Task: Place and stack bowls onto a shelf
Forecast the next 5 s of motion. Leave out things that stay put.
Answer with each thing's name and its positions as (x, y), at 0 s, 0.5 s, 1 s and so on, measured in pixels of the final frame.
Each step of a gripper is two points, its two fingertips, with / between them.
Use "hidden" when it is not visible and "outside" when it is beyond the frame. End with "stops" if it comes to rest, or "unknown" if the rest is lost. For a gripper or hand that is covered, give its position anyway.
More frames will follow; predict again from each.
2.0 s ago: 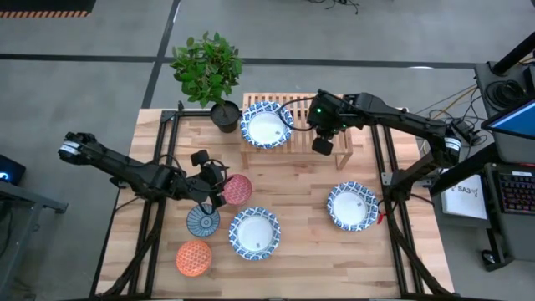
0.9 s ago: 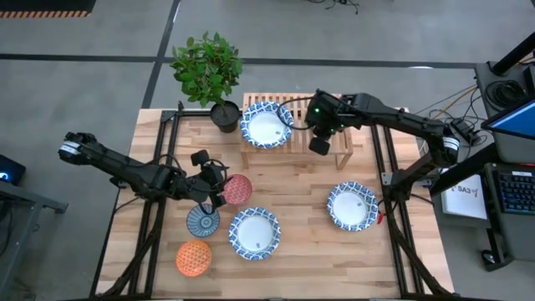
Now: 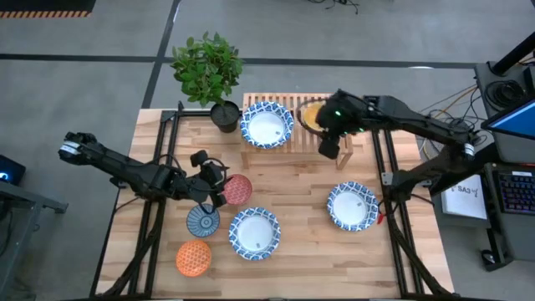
pink patterned bowl: (237, 190) (237, 190) (237, 190) (237, 190) (237, 191) (237, 192) (239, 193) (246, 197) (249, 199) stops
robot's left gripper: (229, 169)/(233, 176) (230, 175)/(234, 181) (228, 181)/(234, 185) (224, 185)/(230, 188) (221, 182)/(226, 185) (222, 184)/(225, 186) (227, 183)/(227, 183) (238, 187)/(239, 187) (241, 190)/(241, 190) stops
robot's right gripper: (316, 134)/(318, 128) (319, 175)/(318, 169) (316, 196)/(315, 190) (316, 195)/(315, 191) (316, 195)/(315, 191) (316, 195)/(315, 191) (315, 195)/(314, 191) (300, 200)/(299, 196) (278, 211)/(277, 207) (265, 215)/(261, 207) (262, 212)/(259, 207)

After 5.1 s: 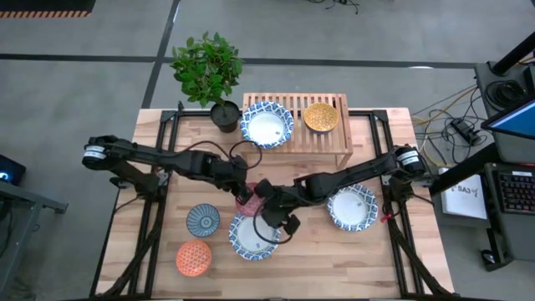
pink patterned bowl: (252, 199) (254, 198) (257, 195) (270, 180) (304, 133) (323, 110) (322, 111) stops
robot's left gripper: (245, 189)/(245, 189) (247, 188)/(249, 191) (245, 183)/(250, 191) (241, 167)/(245, 177) (235, 162)/(241, 173) (238, 166)/(244, 177) (237, 167)/(243, 177) (236, 167)/(242, 177) (235, 172)/(241, 182) (223, 184)/(229, 193) (218, 192)/(225, 200)
robot's right gripper: (261, 212)/(260, 210) (262, 211)/(261, 211) (264, 210)/(264, 210) (275, 203)/(275, 203) (300, 144)/(300, 143) (317, 120)/(317, 119) (311, 126)/(311, 126) (310, 128)/(311, 125) (317, 124)/(319, 120) (328, 127)/(329, 123) (322, 156)/(322, 152)

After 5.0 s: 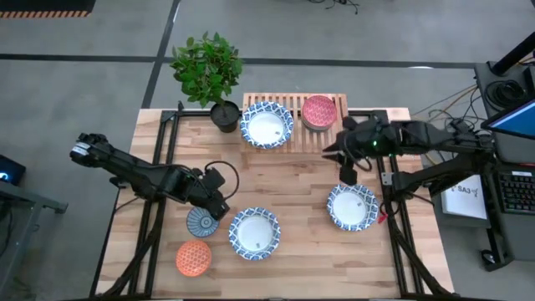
white bowl with blue patterned rim: (254, 233) (254, 233) (254, 233) (254, 233) (254, 233) (254, 233) (254, 233) (255, 233) (254, 236) (254, 225) (255, 203)
robot's left gripper: (218, 192)/(225, 200) (219, 200)/(226, 208) (221, 198)/(227, 206) (225, 186)/(231, 194) (225, 184)/(232, 192) (225, 185)/(231, 195) (223, 187)/(229, 196) stops
robot's right gripper: (322, 156)/(322, 152) (314, 177)/(314, 173) (309, 180)/(309, 177) (301, 203)/(301, 200) (292, 210)/(292, 206) (281, 217)/(282, 213) (274, 217)/(277, 212) (269, 217)/(272, 212) (266, 218)/(269, 213) (262, 215)/(263, 215) (268, 211)/(268, 211)

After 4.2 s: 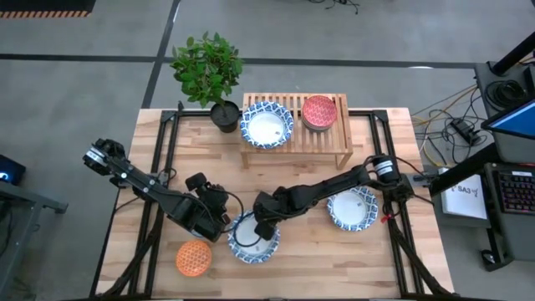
white bowl with blue patterned rim: (253, 237) (254, 216) (255, 195) (256, 173) (267, 116) (266, 123) stops
robot's left gripper: (220, 188)/(226, 198) (220, 187)/(226, 197) (220, 187)/(226, 197) (220, 187)/(226, 197) (220, 187)/(226, 196) (220, 187)/(225, 196) (219, 187)/(226, 197) (225, 194)/(232, 203) (229, 198)/(235, 207) stops
robot's right gripper: (263, 218)/(265, 214) (263, 216)/(263, 216) (271, 206)/(271, 206) (275, 150)/(275, 150) (288, 100)/(288, 100) (281, 100)/(284, 98) (277, 117)/(280, 111) (281, 156)/(281, 149) (302, 161)/(302, 156) (315, 162)/(316, 157) (316, 165)/(316, 161)

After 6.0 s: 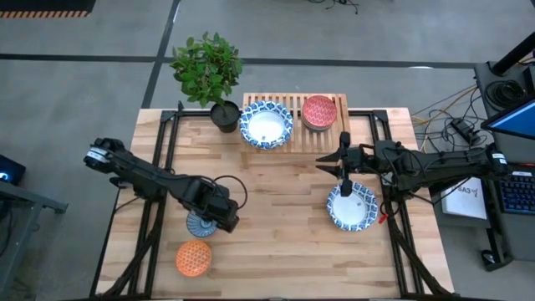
blue striped bowl with pink exterior: (203, 221) (203, 221) (203, 221) (203, 221) (217, 217) (252, 183) (282, 140) (298, 113) (312, 97) (317, 98) (312, 101)
robot's left gripper: (214, 218)/(223, 224) (218, 222)/(227, 226) (214, 226)/(223, 232) (216, 228)/(219, 230) (230, 228)/(230, 229) (262, 201)/(262, 201) (294, 157)/(294, 158) (304, 134)/(304, 134) (315, 115)/(315, 115) (320, 117)/(320, 117) (315, 117)/(315, 118)
robot's right gripper: (316, 165)/(316, 161) (316, 165)/(316, 161) (316, 165)/(316, 161) (316, 165)/(316, 161) (324, 173)/(323, 168) (343, 184)/(341, 180) (350, 185)/(348, 181) stops

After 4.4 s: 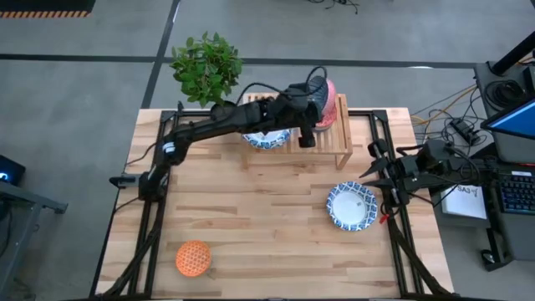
blue striped bowl with pink exterior: (318, 97) (313, 100) (312, 101) (313, 103) (314, 105) (315, 107) stops
robot's left gripper: (322, 114)/(322, 114) (314, 117)/(314, 118) (315, 117)/(315, 118) (315, 118)/(315, 120) (316, 118)/(316, 120) (316, 117)/(316, 122) (316, 114)/(317, 123) (312, 111)/(313, 126) (280, 125)/(283, 135) (263, 159)/(267, 168) (243, 161)/(247, 170)
robot's right gripper: (352, 186)/(350, 181) (353, 186)/(351, 181) (353, 185)/(351, 181) (353, 185)/(351, 181) (353, 185)/(351, 181) (353, 185)/(351, 181) (353, 185)/(351, 181) (348, 177)/(346, 172) (326, 165)/(327, 162) (318, 148)/(318, 147) (314, 127)/(314, 126)

